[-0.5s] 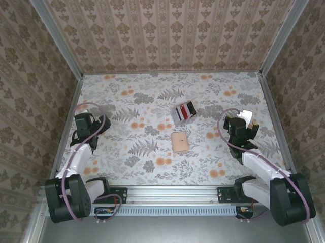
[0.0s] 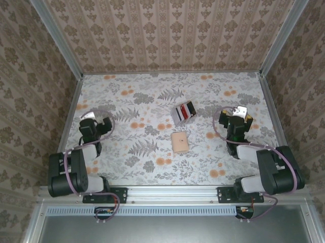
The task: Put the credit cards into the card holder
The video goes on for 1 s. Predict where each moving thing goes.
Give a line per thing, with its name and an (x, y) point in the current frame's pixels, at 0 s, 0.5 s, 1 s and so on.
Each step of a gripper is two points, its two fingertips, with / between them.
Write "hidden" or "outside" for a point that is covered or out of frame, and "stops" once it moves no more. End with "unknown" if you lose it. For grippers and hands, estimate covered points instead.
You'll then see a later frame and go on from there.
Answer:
robot's left gripper: (88, 125)/(105, 119) (100, 117)/(117, 117) (100, 115)/(117, 115)
robot's right gripper: (227, 112)/(245, 116) (220, 113)/(238, 115) (220, 113)/(238, 114)

